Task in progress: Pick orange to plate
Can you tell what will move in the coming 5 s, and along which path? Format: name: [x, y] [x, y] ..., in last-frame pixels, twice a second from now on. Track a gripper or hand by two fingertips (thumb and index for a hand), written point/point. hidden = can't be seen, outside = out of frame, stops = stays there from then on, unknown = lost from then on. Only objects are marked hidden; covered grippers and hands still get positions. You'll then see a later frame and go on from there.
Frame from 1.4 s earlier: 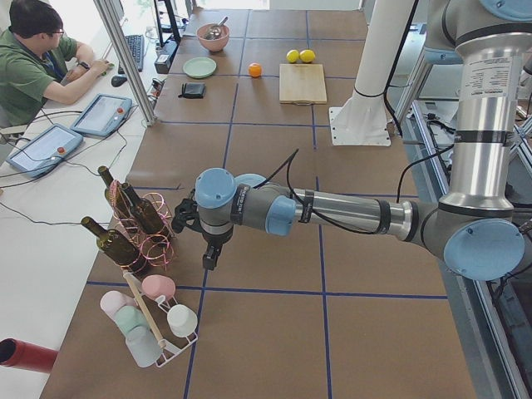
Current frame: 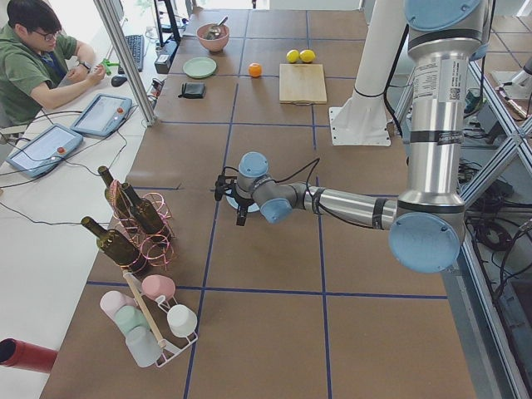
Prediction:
light blue plate: [248, 195] [248, 196] [248, 196] [247, 192] [247, 186] [246, 176] [247, 148] [248, 120] [256, 99] [267, 94] [263, 107]
human hand on the left: [71, 72]/[66, 77] [75, 74]/[75, 80] [79, 77]/[83, 82] [80, 77]/[85, 83] [80, 77]/[85, 83] [81, 77]/[86, 82] [81, 76]/[86, 80] [81, 74]/[86, 79] [81, 73]/[87, 78] [81, 73]/[87, 78] [75, 75]/[81, 81]
robot's left gripper: [238, 222]/[242, 201] [250, 218]/[252, 199] [249, 219]/[251, 202] [249, 217]/[250, 208] [249, 209]/[250, 209] [246, 193]/[246, 193] [234, 152]/[234, 151] [246, 123]/[246, 122] [269, 107]/[268, 107] [281, 103]/[281, 102] [276, 118]/[275, 118]
robot's right gripper: [256, 10]/[254, 5] [255, 10]/[254, 5] [255, 10]/[254, 5] [255, 10]/[254, 5] [255, 10]/[254, 5] [249, 11]/[249, 6] [247, 20]/[247, 15] [246, 42]/[247, 36] [248, 58]/[249, 52] [248, 63]/[249, 56] [249, 64]/[250, 57]

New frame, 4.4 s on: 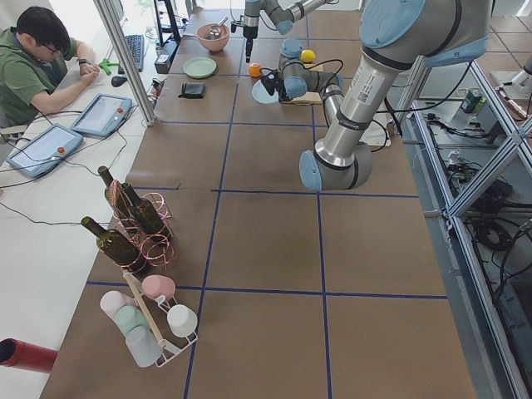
light blue plate: [269, 91] [264, 103] [260, 116] [258, 120] stops
human hand on the left: [82, 73]/[89, 77] [77, 74]/[83, 80] [71, 75]/[77, 82] [71, 76]/[76, 83] [71, 77]/[76, 84] [71, 77]/[76, 84] [71, 77]/[76, 84] [71, 77]/[76, 84] [71, 77]/[76, 84] stops
robot's left gripper: [280, 101]/[279, 101] [277, 113]/[277, 113] [272, 126]/[271, 125] [267, 132]/[266, 132] [269, 136]/[263, 128] [267, 133]/[258, 119] [266, 133]/[257, 118] [262, 133]/[253, 118] [256, 134]/[249, 117] [251, 137]/[249, 120] [240, 149]/[242, 133]
robot's right gripper: [248, 63]/[249, 56] [248, 64]/[250, 57] [249, 65]/[250, 58] [249, 65]/[250, 58] [250, 67]/[251, 60] [253, 72]/[253, 64] [255, 74]/[255, 66] [255, 75]/[256, 68] [254, 73]/[254, 66] [249, 73]/[249, 67] [251, 94]/[252, 87]

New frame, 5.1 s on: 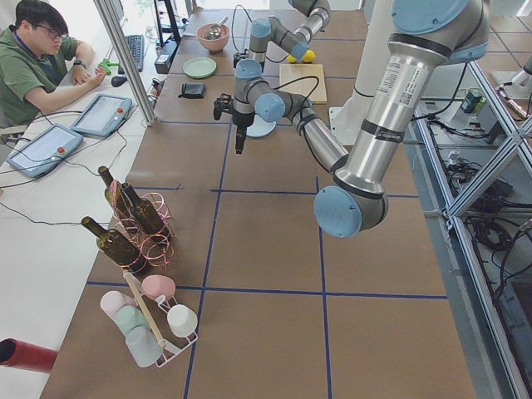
robot's left gripper: [239, 151]/[242, 135] [233, 169]/[239, 154] [229, 178]/[236, 162] [227, 179]/[235, 164] [216, 190]/[228, 173] [206, 230]/[222, 209] [222, 271]/[235, 244] [235, 285]/[245, 256] [241, 287]/[250, 258] stops
robot's right gripper: [251, 97]/[253, 90] [253, 116]/[255, 107] [254, 124]/[255, 114] [251, 121]/[253, 109] [245, 94]/[247, 83] [247, 58]/[246, 48] [250, 31]/[246, 23] [253, 14]/[250, 7] [257, 8]/[255, 2] [260, 7]/[258, 0] [260, 3]/outside

